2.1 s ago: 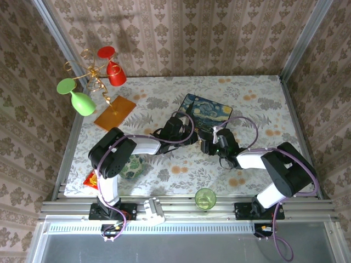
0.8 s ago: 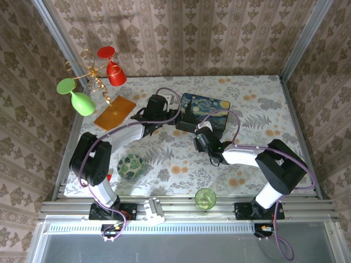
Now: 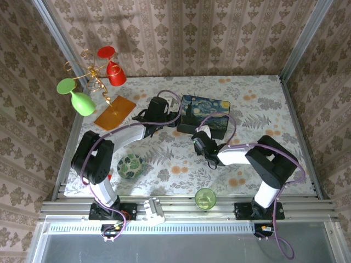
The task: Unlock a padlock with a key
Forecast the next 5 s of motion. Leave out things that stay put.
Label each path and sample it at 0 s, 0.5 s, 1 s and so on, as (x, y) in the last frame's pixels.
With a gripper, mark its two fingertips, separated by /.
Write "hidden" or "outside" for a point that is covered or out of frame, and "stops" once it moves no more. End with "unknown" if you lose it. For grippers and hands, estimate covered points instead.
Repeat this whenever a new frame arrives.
Starry Night painted box: (204, 116) (206, 115) (206, 115) (205, 115) (205, 115) (205, 115) (205, 114) (203, 109) (202, 106) stops
brass padlock: hidden (205, 139) (204, 140) hidden hidden hidden hidden hidden (205, 129) stops
robot's left gripper: (172, 115)/(180, 115) (172, 115)/(180, 115) (172, 115)/(180, 115) (174, 115)/(181, 116) (174, 117)/(182, 117) (177, 115)/(185, 116) (178, 115)/(185, 116) (181, 115)/(187, 116) (179, 116)/(186, 117) (182, 92)/(190, 94) (186, 102)/(193, 105)
robot's right gripper: (200, 141)/(206, 140) (202, 141)/(209, 142) (202, 137)/(213, 137) (200, 141)/(210, 141) (202, 142)/(206, 142) (206, 143)/(207, 142) (206, 140)/(207, 140) (208, 135)/(209, 135) (201, 135)/(210, 135) (209, 126)/(220, 128) (206, 128)/(212, 129)

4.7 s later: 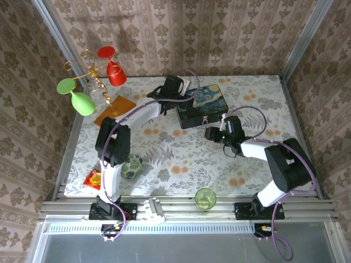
robot's left gripper: (185, 97)/(192, 100) (186, 102)/(193, 106) (186, 103)/(193, 106) (186, 103)/(193, 106) (186, 103)/(193, 106) (186, 103)/(194, 106) (186, 103)/(193, 105) (186, 103)/(193, 105) (189, 103)/(195, 106) (188, 104)/(194, 107) (200, 105)/(208, 109)
robot's right gripper: (207, 130)/(215, 131) (208, 122)/(212, 123) (205, 120)/(209, 121) (206, 125)/(210, 126) (197, 126)/(204, 126) (198, 129)/(203, 128) (200, 131)/(202, 131) (203, 130)/(205, 130) (207, 122)/(209, 123) (204, 124)/(205, 125) (199, 131)/(200, 131)

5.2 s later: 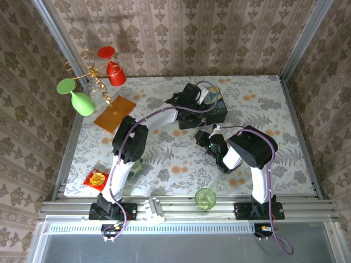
Starry Night painted box: (201, 108) (197, 108) (198, 111) (198, 112) (197, 111) (195, 112) (192, 113) (191, 114) stops
brass padlock: (199, 130) (199, 130) (202, 132) (204, 132) (205, 131) (211, 135) (219, 143) (224, 148) (226, 150) (227, 152) (228, 153)
robot's left gripper: (201, 104)/(207, 108) (198, 107)/(204, 110) (198, 107)/(203, 110) (200, 110)/(205, 114) (199, 110)/(204, 114) (199, 110)/(203, 114) (195, 110)/(199, 114) (190, 110)/(195, 114) (181, 105)/(188, 109) (171, 109)/(178, 113) (166, 114)/(174, 117)
robot's right gripper: (198, 130)/(200, 131) (200, 129)/(201, 130) (202, 130)/(203, 130) (203, 132)/(204, 133) (205, 128)/(206, 129) (219, 115)/(220, 116) (217, 132)/(219, 132) (223, 154)/(225, 154) (223, 154)/(228, 155) (229, 154)/(229, 154) (226, 155)/(232, 155)

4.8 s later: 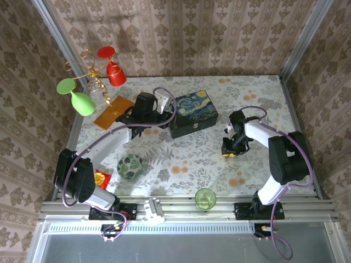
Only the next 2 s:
robot's left gripper: (167, 112)/(175, 115) (163, 116)/(171, 119) (133, 114)/(152, 116) (108, 123)/(128, 123) (106, 124)/(124, 124)
robot's right gripper: (225, 154)/(229, 154) (231, 152)/(238, 153) (235, 125)/(255, 128) (241, 123)/(261, 124) (240, 121)/(260, 122)

